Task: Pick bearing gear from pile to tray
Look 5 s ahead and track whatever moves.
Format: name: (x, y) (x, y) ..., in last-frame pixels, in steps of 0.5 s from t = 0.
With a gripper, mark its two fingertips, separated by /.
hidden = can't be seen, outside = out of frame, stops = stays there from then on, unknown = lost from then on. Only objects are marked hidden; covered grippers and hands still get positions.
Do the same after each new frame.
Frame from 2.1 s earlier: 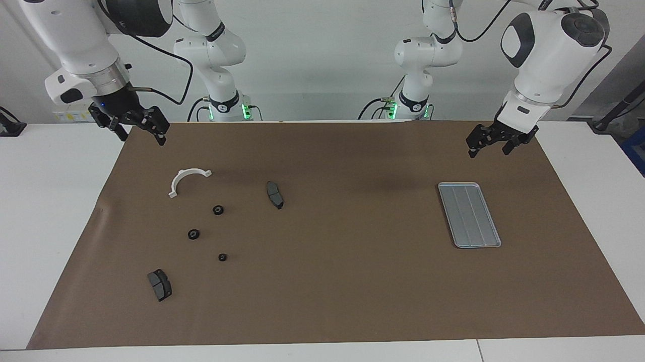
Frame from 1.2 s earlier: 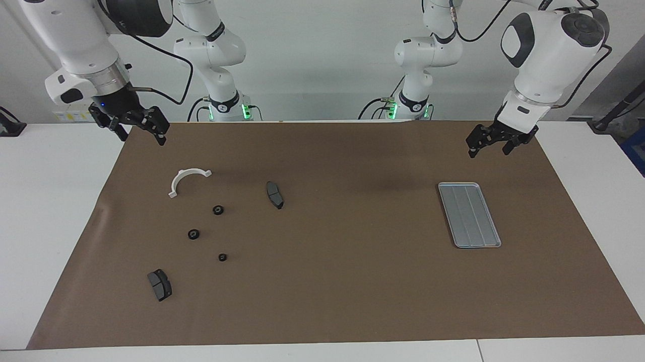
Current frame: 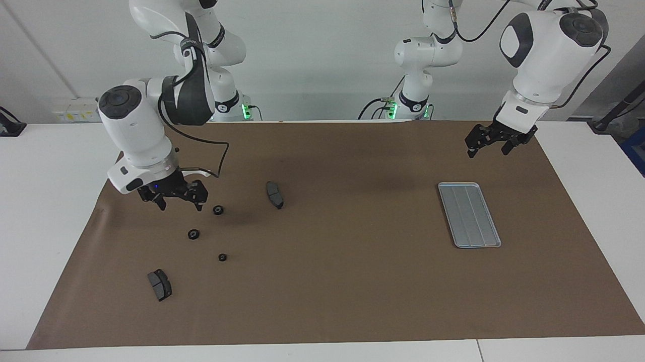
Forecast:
black bearing gear: (193, 234) (193, 234) (193, 234) (193, 234) (193, 234) (193, 234) (193, 232) (226, 217) (304, 191) (328, 193) (340, 203)
robot's left gripper: (473, 154)/(504, 151) (474, 155)/(505, 151) (474, 155)/(506, 151) (475, 155)/(506, 151) (475, 155)/(506, 151) (475, 155)/(506, 151) (475, 155)/(506, 151) (485, 155)/(516, 151) (491, 159)/(522, 154) (488, 160)/(519, 155) (486, 160)/(517, 156)
robot's right gripper: (169, 216)/(201, 215) (177, 230)/(207, 227) (177, 235)/(207, 233) (180, 234)/(207, 231) (185, 235)/(202, 234) (188, 236)/(198, 235) (194, 224)/(205, 224) (256, 200)/(267, 201) (308, 191)/(318, 193) (331, 199)/(341, 202) (333, 201)/(346, 205)

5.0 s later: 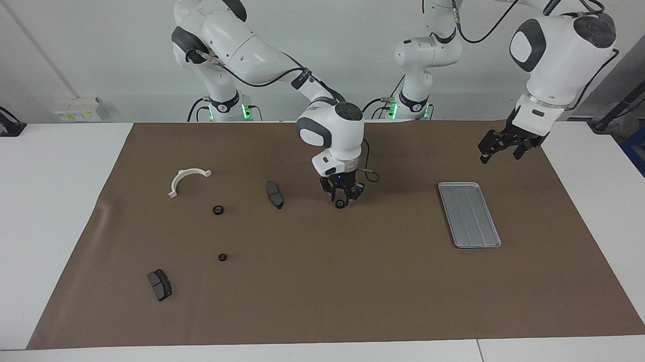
black bearing gear: (341, 204) (341, 204) (341, 204) (341, 204) (341, 204) (341, 204) (341, 204) (341, 204) (362, 210) (384, 215) (453, 215)
black bearing gear: (218, 210) (218, 210) (218, 210) (218, 210) (218, 210) (218, 210) (218, 210) (218, 210) (217, 210) (217, 210) (241, 205)
robot's left gripper: (486, 160)/(517, 156) (475, 164)/(504, 158) (402, 181)/(432, 177) (355, 203)/(384, 201) (336, 213)/(361, 212) (332, 209)/(353, 209) (335, 210)/(349, 209) (338, 209)/(347, 209) (344, 210)/(352, 210) (417, 223)/(426, 222) (471, 220)/(480, 220)
robot's right gripper: (332, 201)/(347, 206) (307, 201)/(334, 210) (242, 206)/(274, 211) (204, 217)/(235, 213) (205, 212)/(233, 206) (204, 211)/(230, 204) (208, 210)/(226, 205) (209, 211)/(224, 207) (212, 210)/(222, 208) (208, 208)/(219, 207) (241, 202)/(252, 202)

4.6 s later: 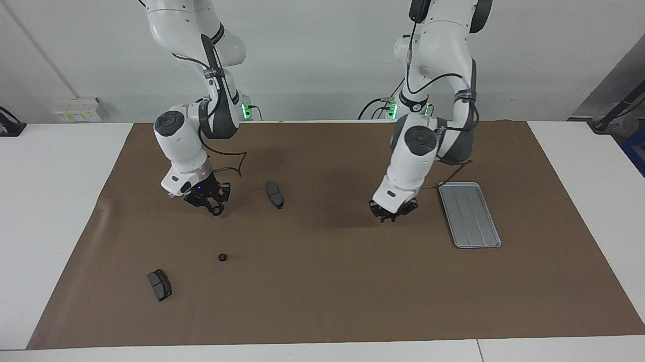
black bearing gear: (386, 215) (474, 215) (467, 220) stops
black bearing gear: (217, 210) (248, 203) (314, 205) (336, 212) stops
robot's left gripper: (435, 223)/(444, 223) (473, 220)/(482, 220) (464, 218)/(482, 219) (445, 219)/(471, 221) (423, 220)/(449, 220) (407, 220)/(432, 219) (355, 216)/(378, 214) (336, 218)/(357, 215) (332, 218)/(353, 216) (327, 218)/(346, 217) (332, 219)/(343, 218)
robot's right gripper: (208, 207)/(219, 205) (258, 201)/(269, 201) (313, 204)/(324, 206) (334, 212)/(344, 214) (332, 211)/(346, 214) (301, 213)/(328, 220) (241, 235)/(272, 237) (211, 255)/(243, 252) (207, 261)/(237, 257) (211, 259)/(237, 255) (212, 257)/(233, 254)

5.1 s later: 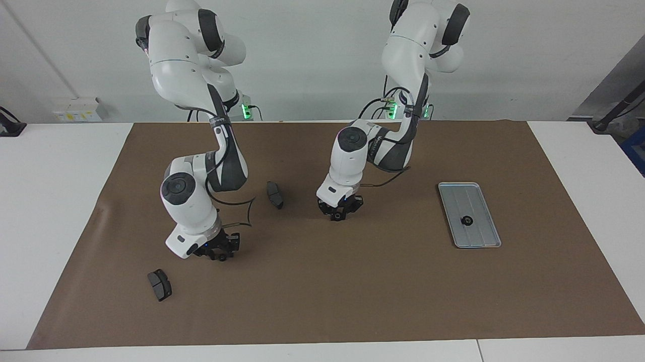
black bearing gear: (338, 216) (353, 221) (423, 226) (465, 209) (465, 197) stops
smaller black bearing gear: (223, 257) (222, 257) (222, 257) (239, 243) (308, 218) (342, 217) stops
robot's left gripper: (332, 219)/(342, 218) (351, 225)/(361, 223) (436, 225)/(447, 224) (468, 205)/(479, 206) (462, 195)/(472, 197) (460, 194)/(484, 197) (451, 200)/(476, 201) (413, 204)/(435, 203) (366, 214)/(387, 212) (338, 225)/(359, 224) (335, 224)/(354, 224)
robot's right gripper: (213, 257)/(230, 255) (216, 257)/(226, 255) (217, 256)/(225, 255) (249, 231)/(257, 232) (312, 215)/(319, 216) (340, 216)/(346, 218) (332, 216)/(350, 220) (292, 219)/(321, 226) (217, 220)/(250, 225) (161, 195)/(197, 199) (117, 150)/(154, 152)

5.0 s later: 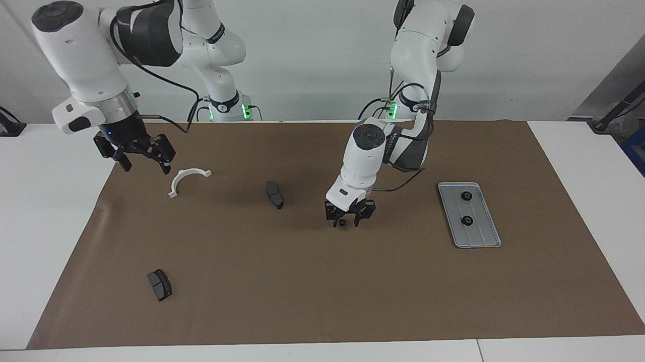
smaller black bearing gear: (342, 222) (342, 222) (342, 222) (342, 222) (342, 222) (345, 224) (373, 232) (445, 222) (464, 204) (462, 201) (458, 199)
robot's left gripper: (335, 225)/(354, 224) (333, 223)/(351, 222) (334, 223)/(350, 223) (335, 223)/(348, 222) (337, 223)/(344, 222) (338, 223)/(345, 223) (371, 233)/(378, 232) (438, 224)/(446, 224) (462, 204)/(469, 205) (459, 197)/(471, 200) (459, 184)/(483, 189)
robot's right gripper: (119, 152)/(155, 154) (117, 137)/(153, 139) (119, 138)/(155, 140) (120, 138)/(155, 140) (127, 138)/(164, 139) (130, 138)/(167, 139) (130, 138)/(166, 139) stops

